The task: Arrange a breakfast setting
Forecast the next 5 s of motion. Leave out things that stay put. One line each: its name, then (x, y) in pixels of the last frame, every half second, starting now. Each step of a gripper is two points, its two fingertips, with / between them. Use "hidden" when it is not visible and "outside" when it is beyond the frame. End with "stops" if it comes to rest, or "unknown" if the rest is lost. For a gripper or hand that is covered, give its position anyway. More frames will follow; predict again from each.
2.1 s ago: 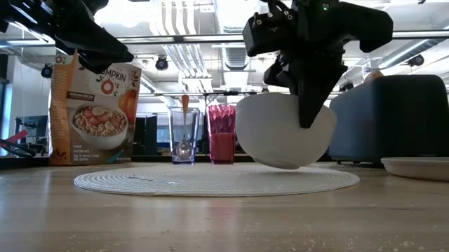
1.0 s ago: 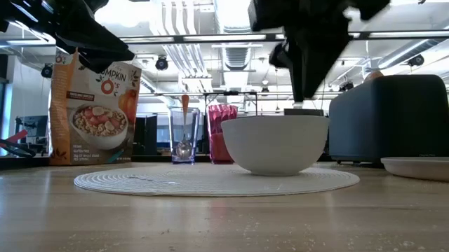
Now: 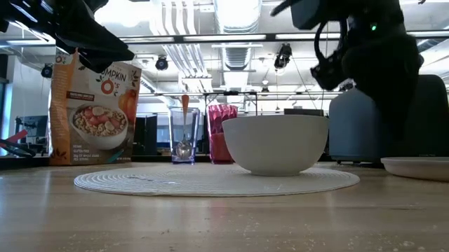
beige plate: (420, 168) (421, 168) (418, 168) (412, 153) (404, 123) (385, 89) (359, 56) (309, 29) (269, 13) (256, 11) (242, 10)
robot's left gripper: (132, 56)/(127, 49) (131, 57)/(126, 51) (132, 57)/(127, 50) (133, 54)/(128, 48) (135, 50)/(129, 43) (137, 16)/(129, 10) (135, 6)/(126, 1) outside outside outside outside
robot's right gripper: (399, 136)/(402, 137) (414, 177)/(422, 175) (422, 178)/(423, 178) (434, 155)/(434, 155) (416, 76)/(416, 77) (416, 33)/(416, 33) outside outside outside outside outside

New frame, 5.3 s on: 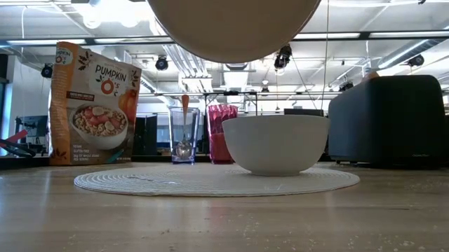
beige plate: (234, 8) (230, 16) (212, 33) (185, 74) (154, 131) (152, 133) (148, 152) (146, 167) stops
robot's left gripper: outside outside outside (146, 60)/(144, 59) (129, 120)/(127, 121) (118, 122)/(116, 122) (109, 143)/(100, 142) (117, 124)/(106, 122) (122, 119)/(116, 116) (122, 100)/(111, 94) (127, 49)/(112, 35)
robot's right gripper: outside outside outside (308, 31)/(304, 41) (337, 61)/(335, 69) (350, 82)/(348, 88) (348, 82)/(346, 88) (338, 80)/(335, 86) (318, 74)/(317, 81) (310, 70)/(310, 78) (273, 56)/(272, 65)

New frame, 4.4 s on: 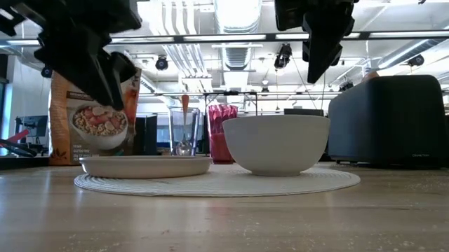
robot's left gripper: (119, 108)/(109, 104) (124, 62)/(110, 50) (135, 31)/(119, 16) outside (146, 24)/(139, 15) (131, 34)/(126, 25) (149, 44)/(145, 43) (167, 77)/(164, 78) (184, 98)/(181, 99) (214, 99)/(212, 101) (219, 109)/(217, 110)
robot's right gripper: (310, 70)/(310, 78) (283, 63)/(281, 71) (246, 34)/(246, 45) (253, 37)/(254, 49) (273, 70)/(276, 77) (274, 73)/(275, 79) (275, 72)/(276, 78) (272, 74)/(273, 80) (280, 78)/(280, 83) stops

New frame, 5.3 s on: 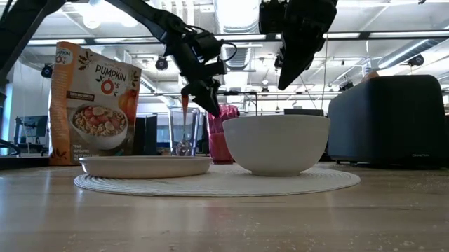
pink translucent cup: (222, 134) (219, 134) (217, 131) (215, 128) stops
robot's left gripper: (219, 115)/(217, 116) (216, 117)/(216, 117) (212, 105)/(212, 105) (211, 93)/(211, 93) (205, 103)/(205, 103) (206, 103)/(204, 103) (206, 101)/(203, 100) (197, 71)/(194, 70) (148, 48)/(145, 46) (131, 86)/(131, 84) (138, 97)/(147, 87)

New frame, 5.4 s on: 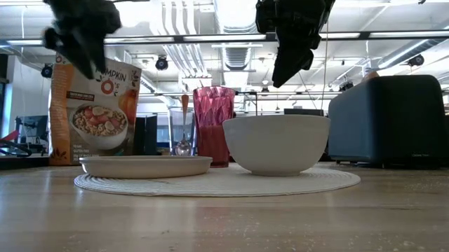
orange and white cereal bag: (93, 108) (93, 108) (93, 108) (93, 108) (93, 109) (94, 109) (95, 110) (100, 105) (104, 87) (99, 71) (89, 58)
robot's left gripper: (93, 79)/(104, 73) (56, 76)/(76, 76) (39, 89)/(65, 90) (37, 92)/(65, 93) (44, 86)/(70, 90) (60, 92)/(84, 97) (74, 98)/(96, 100) (92, 91)/(93, 91) (102, 64)/(102, 64) (88, 28)/(88, 28) outside

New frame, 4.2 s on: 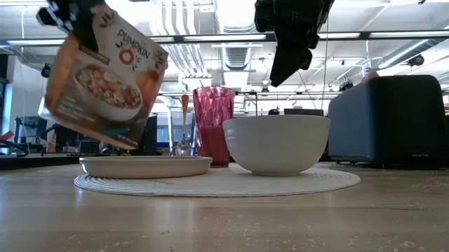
orange and white cereal bag: (106, 78) (95, 66) (84, 53) (74, 41) (82, 40) (91, 42) (99, 41) (103, 41) (109, 46) (109, 46) (115, 31)
robot's left gripper: (97, 52)/(97, 52) (75, 16)/(75, 16) outside outside outside outside outside outside outside outside outside
robot's right gripper: (272, 77)/(273, 82) (271, 76)/(272, 81) (270, 76)/(271, 81) (270, 76)/(271, 81) (270, 76)/(271, 81) (274, 59)/(274, 65) (319, 30)/(315, 39) (337, 37)/(331, 46) (344, 61)/(338, 69) (348, 72)/(342, 80) (348, 73)/(342, 80)

